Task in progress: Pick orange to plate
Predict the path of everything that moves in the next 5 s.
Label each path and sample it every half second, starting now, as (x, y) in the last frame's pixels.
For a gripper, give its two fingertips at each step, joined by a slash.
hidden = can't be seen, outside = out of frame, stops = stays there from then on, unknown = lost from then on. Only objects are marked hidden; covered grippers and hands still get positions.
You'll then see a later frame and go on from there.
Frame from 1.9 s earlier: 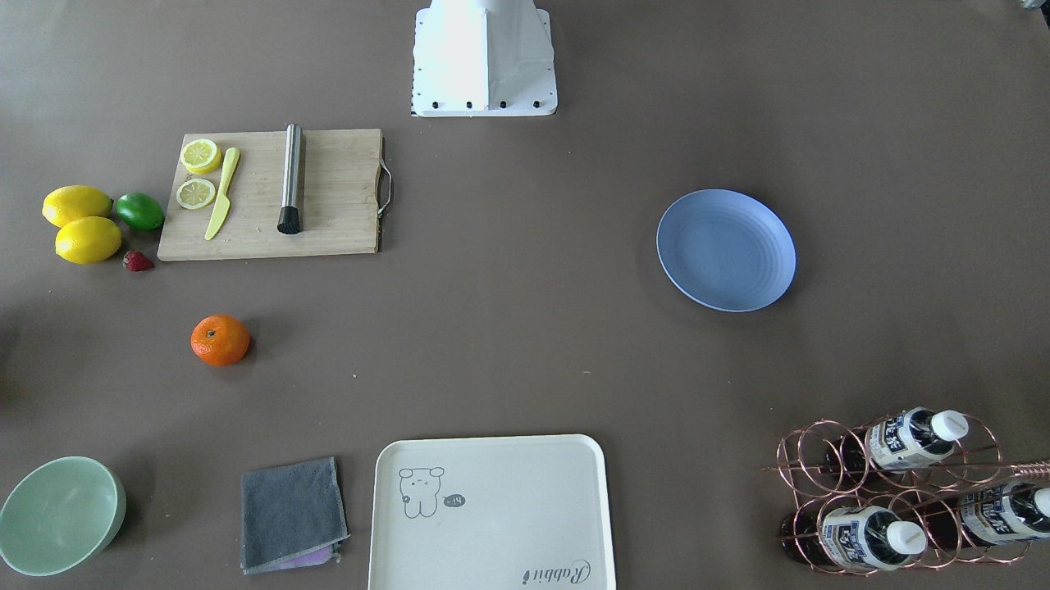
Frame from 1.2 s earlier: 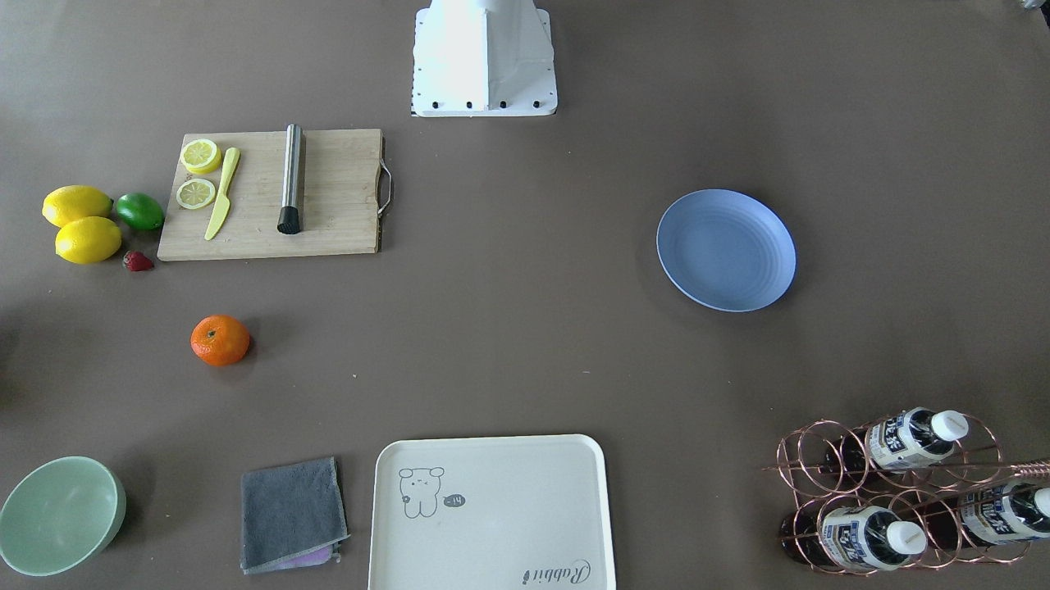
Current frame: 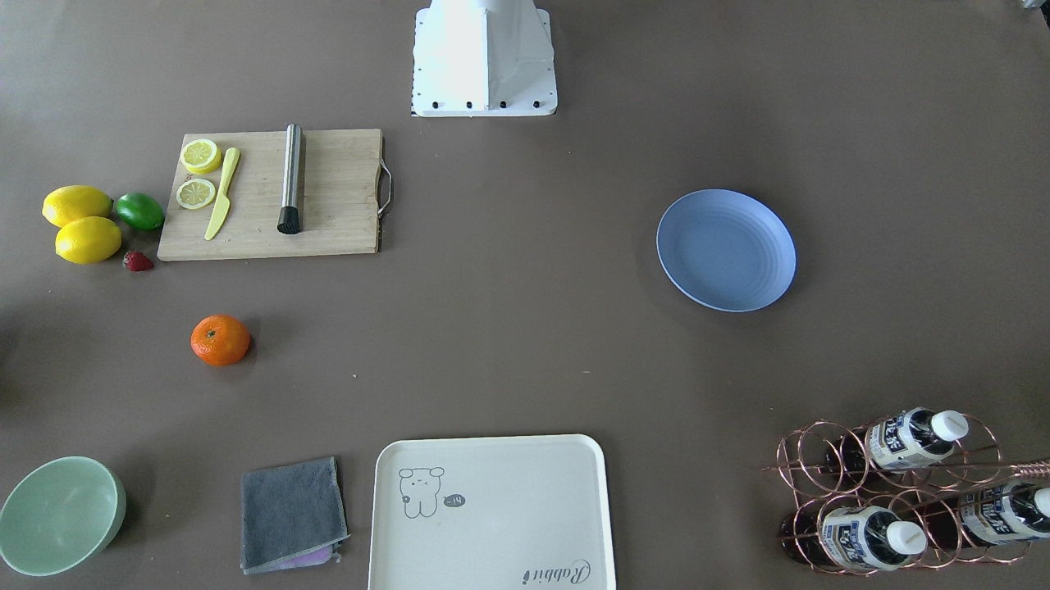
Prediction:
blue plate: (727, 251) (727, 251) (727, 251) (727, 251) (727, 251) (727, 251) (721, 252) (712, 254) (679, 262) (568, 291) (515, 304)
robot's left gripper: outside outside outside outside/(997, 218) (905, 246)/(857, 237) (815, 249)/(771, 242) (805, 262)/(766, 257) (782, 265)/(773, 263) (746, 260)/(744, 260) (629, 286)/(627, 285) (574, 301)/(572, 301)
robot's right gripper: outside outside outside outside outside (38, 282)/outside (42, 283)/outside stops

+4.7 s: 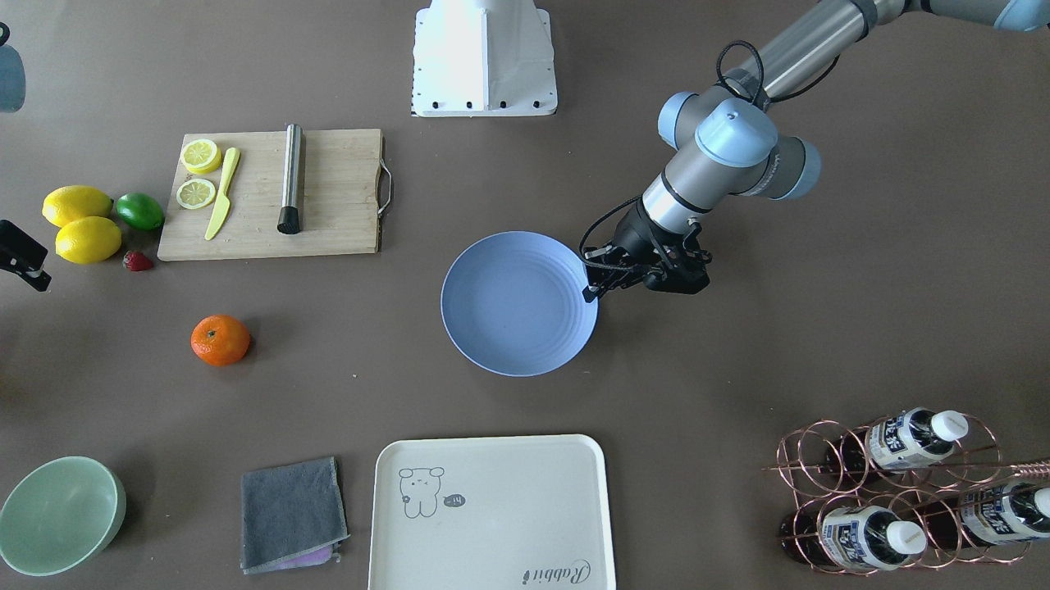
blue plate: (520, 303) (511, 304) (502, 304) (493, 305) stops
orange: (220, 341) (220, 341) (220, 341) (220, 341) (220, 341) (220, 341) (220, 341) (220, 341) (220, 341) (312, 325) (408, 309)
robot's left gripper: (593, 296)/(590, 295) (569, 298)/(566, 298) (578, 296)/(553, 293) (681, 309)/(628, 306) (910, 304)/(841, 296) outside/(1048, 252) outside outside stops
robot's right gripper: (45, 286)/outside (49, 287)/outside (58, 289)/outside (93, 303)/(21, 310) (138, 312)/(66, 319) (175, 316)/(104, 322) (221, 335)/(153, 341) (249, 341)/(186, 347) (255, 339)/(195, 346) (281, 335)/(233, 340) (423, 313)/(376, 310)

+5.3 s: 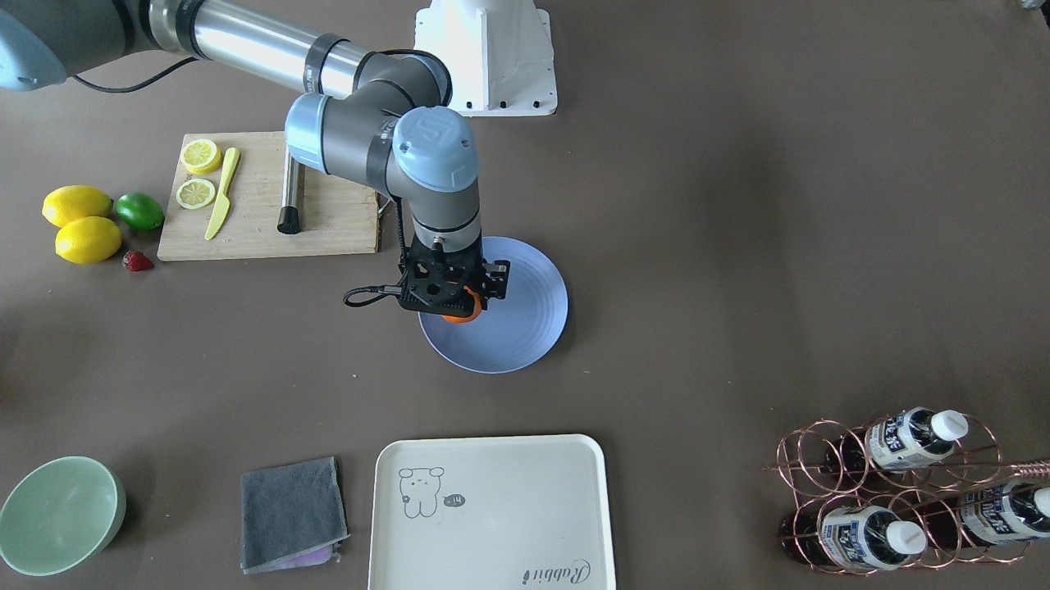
orange: (459, 300) (474, 299) (490, 297) stops
robot's right gripper: (483, 304)/(437, 298) (519, 295)/(475, 288) (521, 299)/(471, 291) (517, 309)/(455, 304) (385, 350)/(316, 352) (102, 350)/(21, 367) outside outside outside stops

